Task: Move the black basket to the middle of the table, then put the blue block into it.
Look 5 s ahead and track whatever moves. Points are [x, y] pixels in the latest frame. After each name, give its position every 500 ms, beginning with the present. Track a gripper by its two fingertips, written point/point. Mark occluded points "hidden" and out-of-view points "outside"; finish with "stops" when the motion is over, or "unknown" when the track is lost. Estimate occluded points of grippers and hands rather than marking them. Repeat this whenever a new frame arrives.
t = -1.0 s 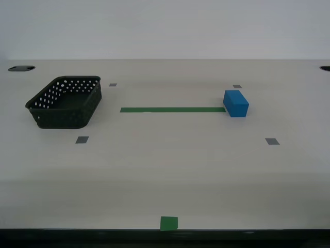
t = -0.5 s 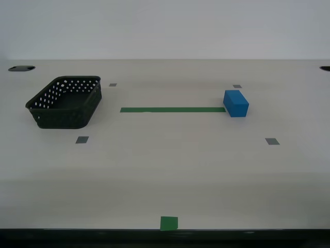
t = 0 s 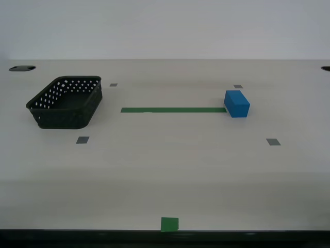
black perforated basket: [64, 102] [64, 102] [64, 102] [64, 102] [64, 102] [64, 102] [73, 101] [109, 93] [161, 79] [171, 91] [171, 103]
left gripper: outside outside outside [38, 44]/[44, 43] [36, 84]/[55, 84] [42, 97]/[50, 96] [53, 94]/[57, 93] [90, 84]/[94, 83] [143, 69]/[146, 68] [152, 81]/[156, 80] [147, 79]/[163, 79]

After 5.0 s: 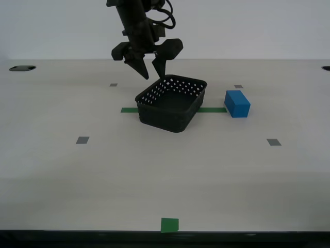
blue block: [237, 104] [237, 104] [237, 104] [237, 104] [237, 99] [238, 95] [222, 74] [178, 63] [171, 71] [174, 85] [176, 98]
left gripper: [147, 79]/[163, 79] [100, 47]/[103, 47] [94, 47]/[97, 47] [89, 47]/[92, 47] [89, 46]/[92, 45] [90, 45]/[92, 44] [90, 45]/[92, 44] stops
right gripper: outside outside outside [229, 81]/[251, 84] [230, 88]/[250, 90] [231, 96]/[249, 96] [216, 80]/[234, 80] [172, 69]/[191, 70] [165, 75]/[181, 75] [168, 74]/[178, 75] [170, 73]/[175, 74]

